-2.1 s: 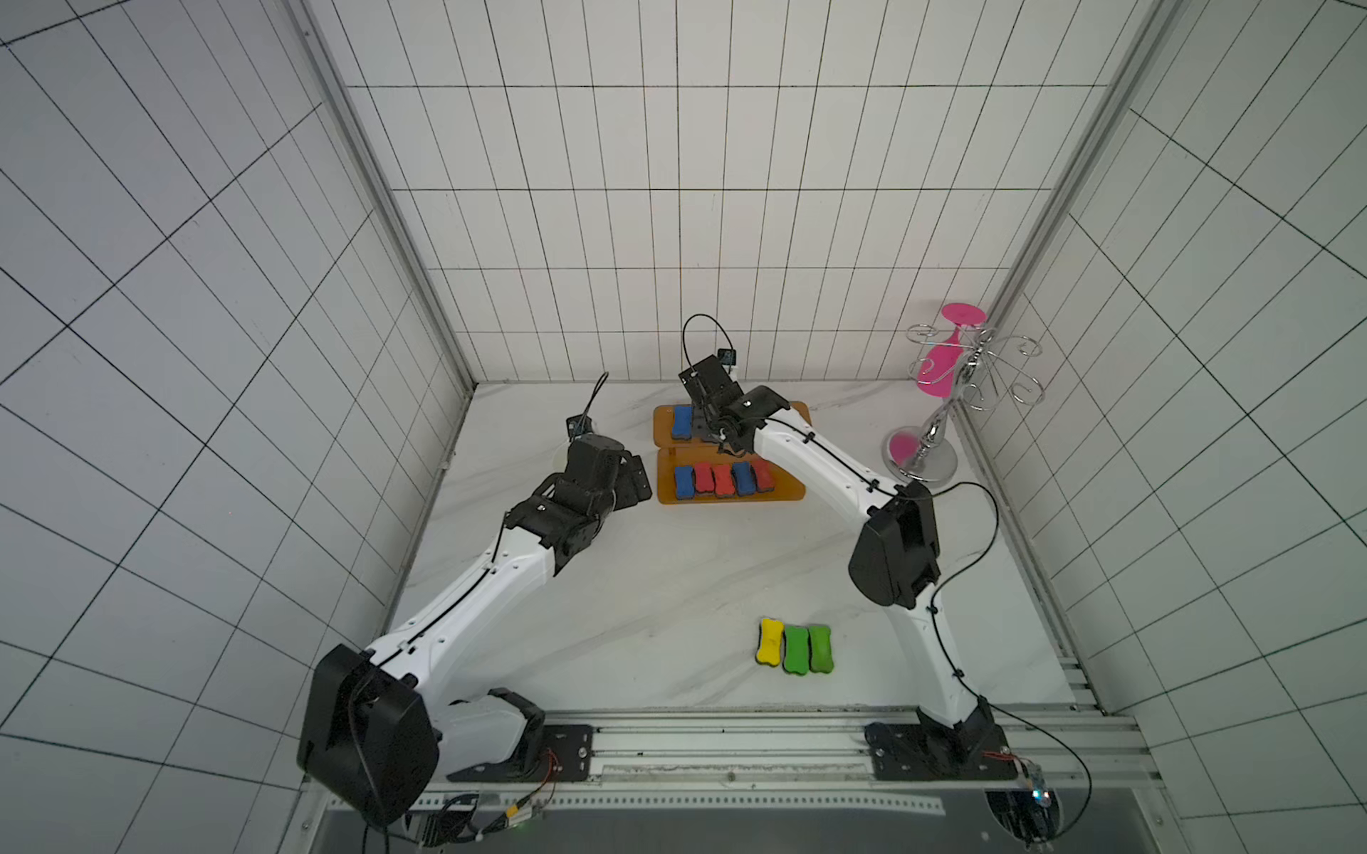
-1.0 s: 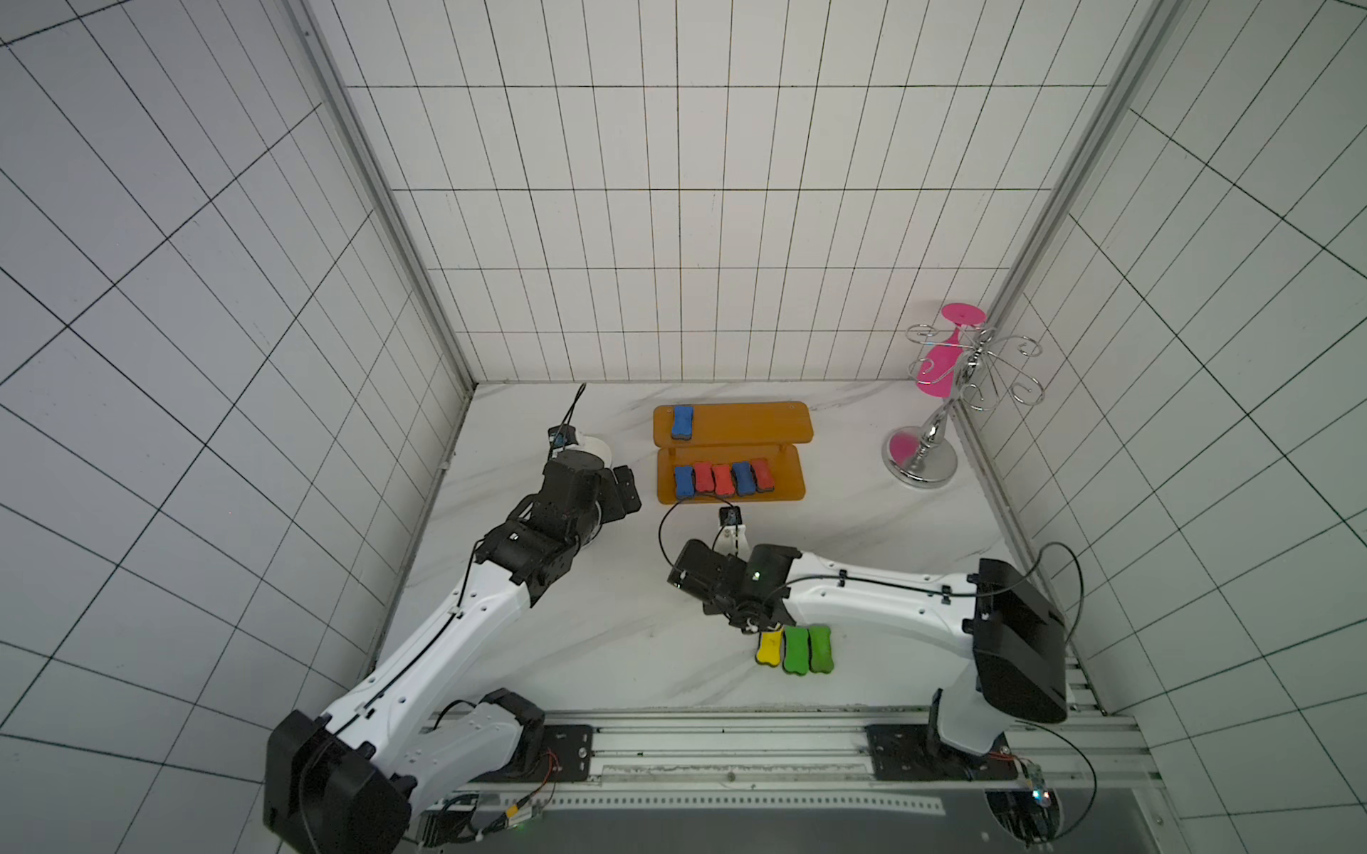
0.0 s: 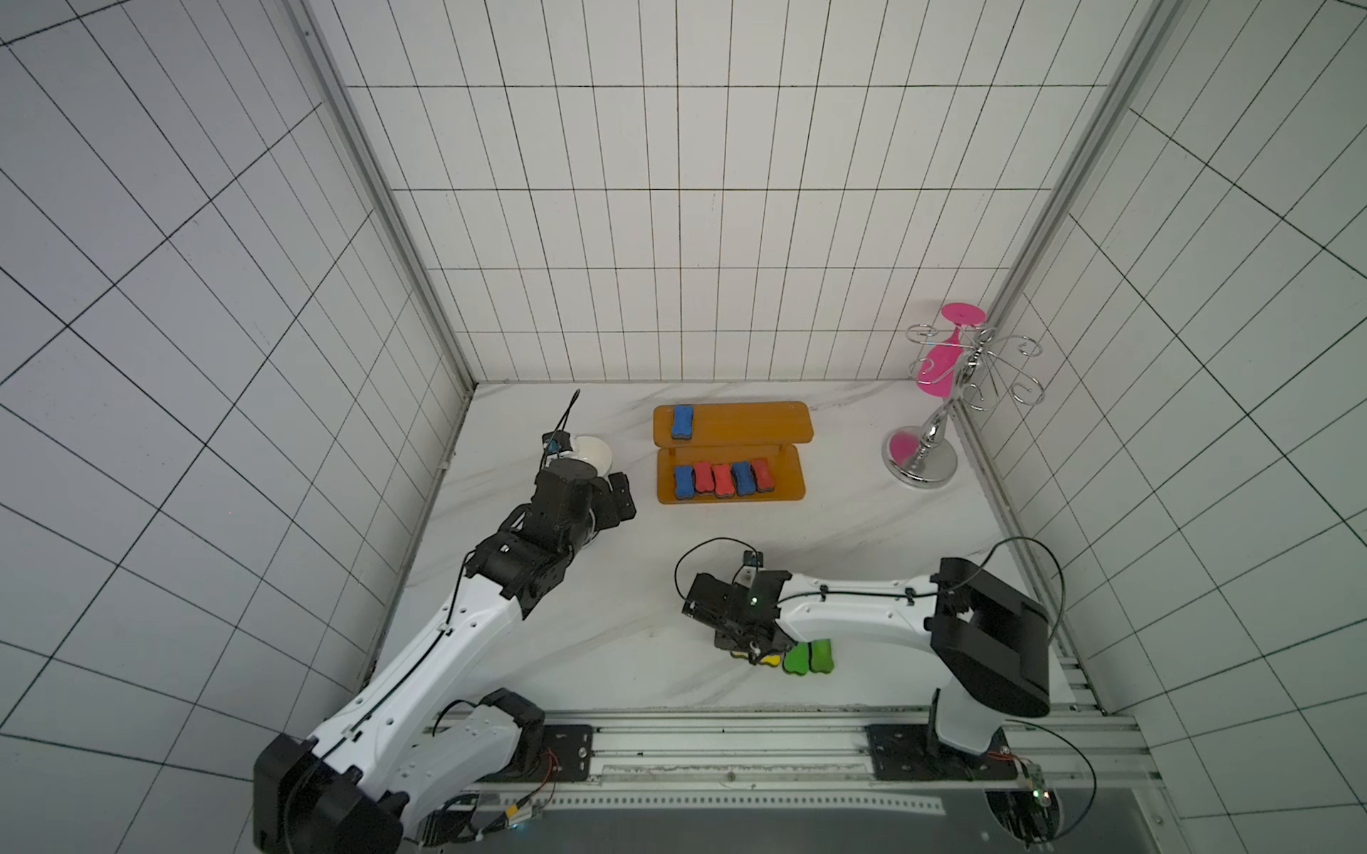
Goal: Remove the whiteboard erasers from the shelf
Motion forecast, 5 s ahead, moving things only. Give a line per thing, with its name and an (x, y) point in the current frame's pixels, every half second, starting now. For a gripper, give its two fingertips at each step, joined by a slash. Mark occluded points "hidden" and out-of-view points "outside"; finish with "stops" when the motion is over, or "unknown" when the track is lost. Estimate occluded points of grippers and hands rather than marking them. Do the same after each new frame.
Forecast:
blue eraser: (681, 423) (681, 423) (681, 423) (681, 423) (681, 423) (681, 427) (681, 442) hidden hidden (709, 636) (709, 636)
robot's left gripper: (572, 493)/(625, 480) (573, 494)/(625, 480) (608, 444)/(655, 434) (645, 396)/(691, 392) (665, 415)/(706, 413) (670, 416)/(690, 415) (678, 449)/(695, 449) (689, 580)/(706, 581) (699, 610)/(715, 612) (695, 619)/(723, 622) (686, 604)/(718, 607)
robot's right gripper: (733, 630)/(756, 632) (733, 629)/(761, 631) (762, 545)/(792, 542) (813, 499)/(842, 499) (811, 497)/(839, 497) (811, 500)/(837, 499) (820, 497)/(845, 497) (845, 530)/(867, 531) (843, 541)/(864, 543) (840, 545)/(862, 547) (818, 554)/(838, 555)

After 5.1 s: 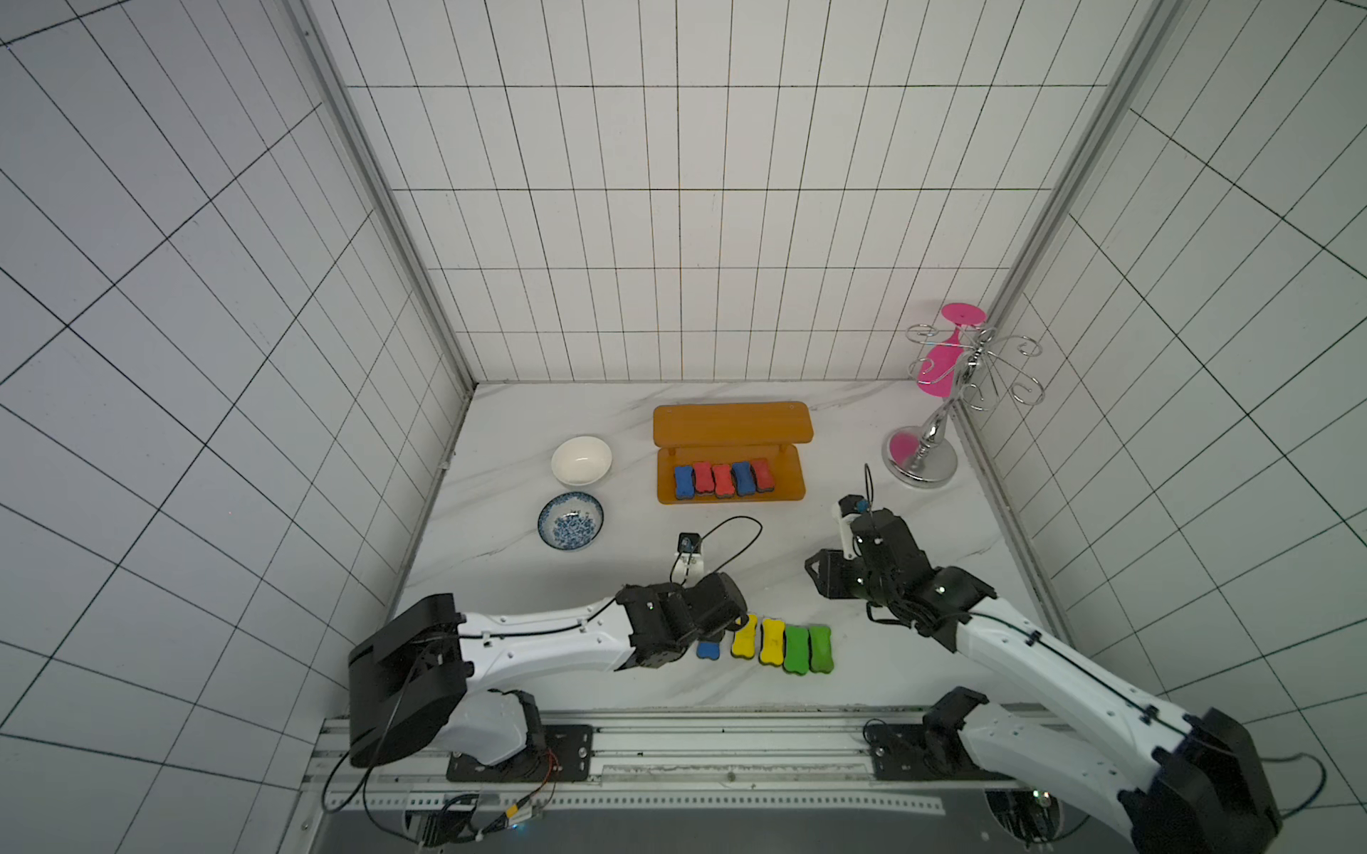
robot's left gripper: (685, 599)/(717, 601) (662, 579)/(692, 577) (650, 579)/(679, 576) (645, 579)/(675, 576) (643, 579)/(673, 575) (632, 553)/(662, 546) (625, 423)/(652, 405) (651, 426)/(674, 408) (661, 433)/(676, 422) (656, 449)/(664, 443) (641, 457)/(658, 444)
robot's right gripper: (806, 564)/(825, 564) (763, 576)/(773, 575) (744, 599)/(753, 596) (740, 610)/(748, 606) (738, 617)/(746, 613) (737, 583)/(751, 577) (800, 430)/(823, 433) (796, 420)/(821, 427) (795, 414)/(813, 418) (785, 401)/(796, 403) (774, 383)/(788, 383)

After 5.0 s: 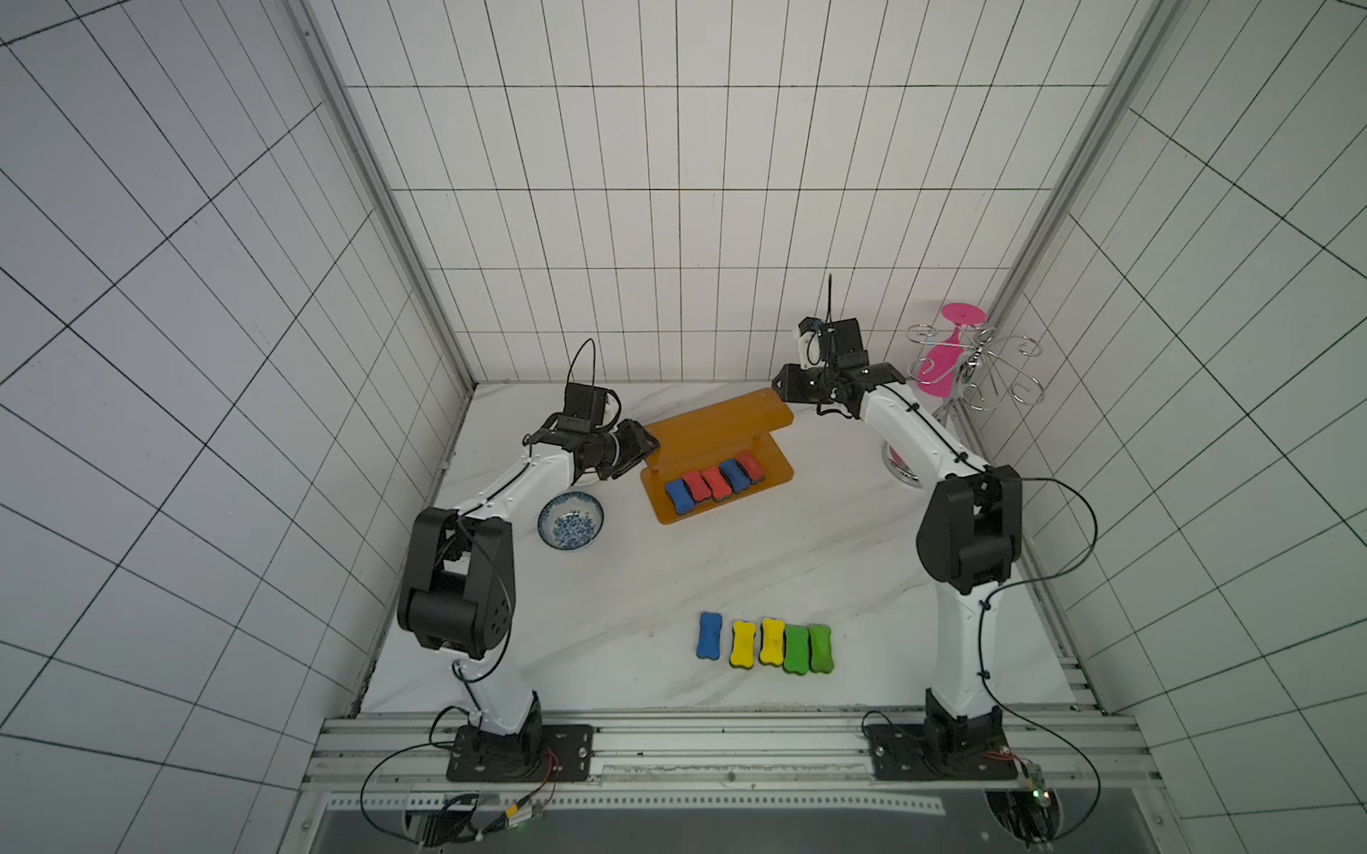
red eraser: (750, 468) (750, 468) (750, 468) (750, 468) (750, 468) (750, 468) (760, 474) (790, 526) (809, 567) (816, 590) (816, 593)
robot's right gripper: (774, 383)/(788, 383) (795, 426)/(809, 428) (771, 471)/(780, 474) (765, 454)/(774, 459) (753, 458)/(763, 464) (754, 463)/(757, 464) (765, 467)/(766, 468) (793, 509)/(794, 510) (815, 576)/(816, 577) (824, 590)/(825, 591) (819, 591)/(827, 595)

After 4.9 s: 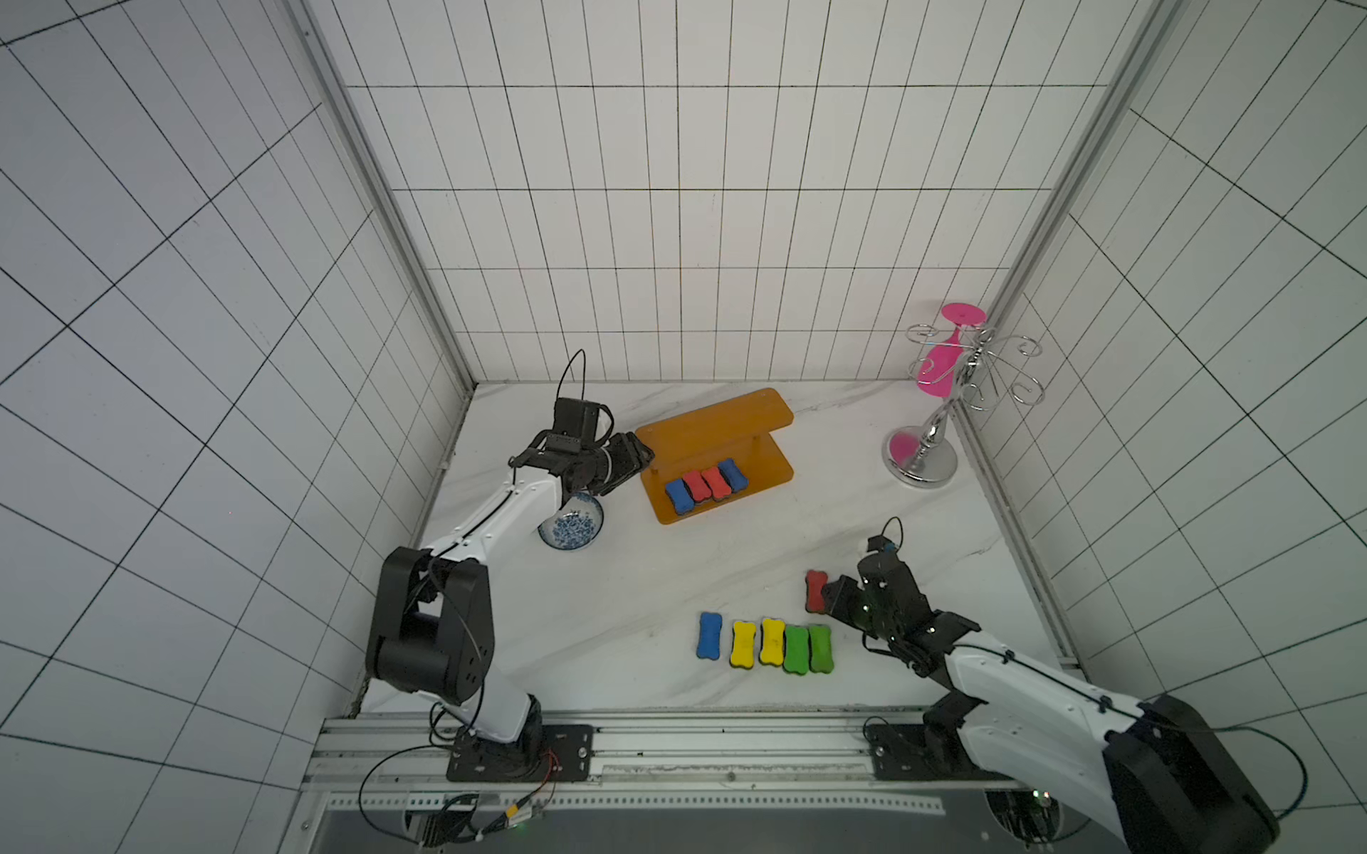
blue eraser: (733, 474) (733, 474) (733, 474) (733, 474) (733, 474) (733, 477) (748, 492) (769, 531) (782, 577) (792, 588) (792, 590)
robot's right gripper: (820, 591)/(825, 593) (812, 573)/(825, 578) (759, 465)/(767, 469) (746, 460)/(756, 465) (735, 465)/(746, 471) (737, 470)/(741, 471) (755, 472)/(756, 472) (775, 535)/(776, 535) (791, 575)/(792, 575) (800, 582)/(801, 583) (798, 584)/(803, 586)

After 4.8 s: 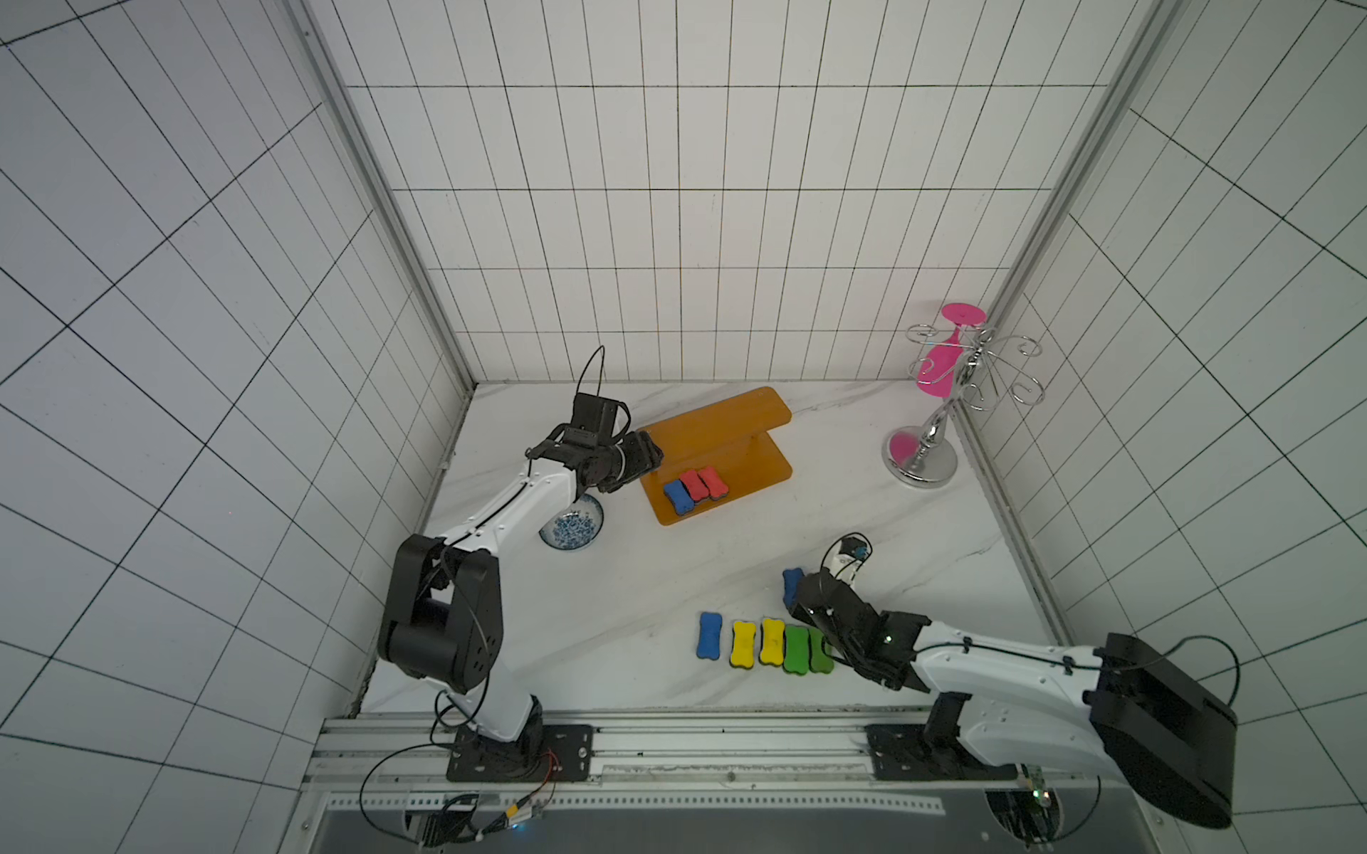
red eraser: (713, 485) (713, 485) (713, 485) (713, 485) (713, 485) (713, 485) (713, 485) (713, 485) (716, 485) (731, 491) (754, 522)
robot's right gripper: (798, 582)/(802, 584) (798, 584)/(804, 587) (798, 584)/(807, 588) (798, 594)/(807, 597) (785, 551)/(794, 554) (747, 477)/(755, 481) (731, 474)/(740, 479) (716, 473)/(727, 479) (721, 477)/(727, 479) (739, 484)/(740, 484) (759, 525)/(760, 526)

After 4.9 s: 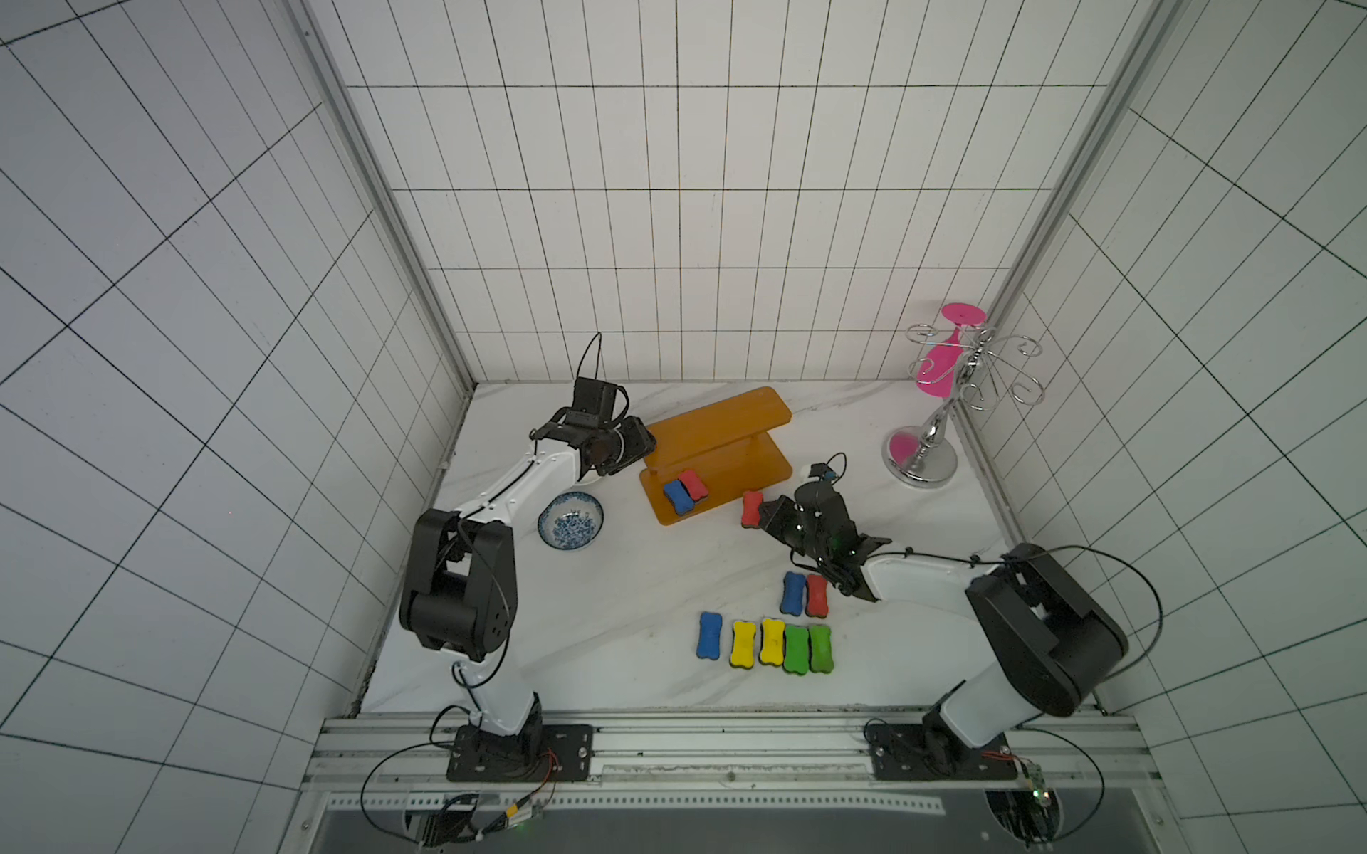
red eraser: (752, 510) (761, 571) (763, 584) (768, 589) (769, 589) (769, 589) (769, 589) (769, 589) (769, 589) (769, 589) hidden
red eraser: (694, 485) (694, 485) (694, 485) (694, 485) (694, 485) (694, 485) (694, 483) (698, 483) (703, 484) (707, 485) (719, 529)
robot's right gripper: (759, 507)/(760, 507) (767, 575)/(769, 575) (771, 580)/(772, 580) (777, 589)/(779, 589) (777, 587)/(784, 589) (733, 508)/(742, 511) (713, 471)/(720, 475) (701, 475)/(712, 480) (698, 479)/(707, 482) (714, 482)/(715, 483) (735, 514)/(736, 515)

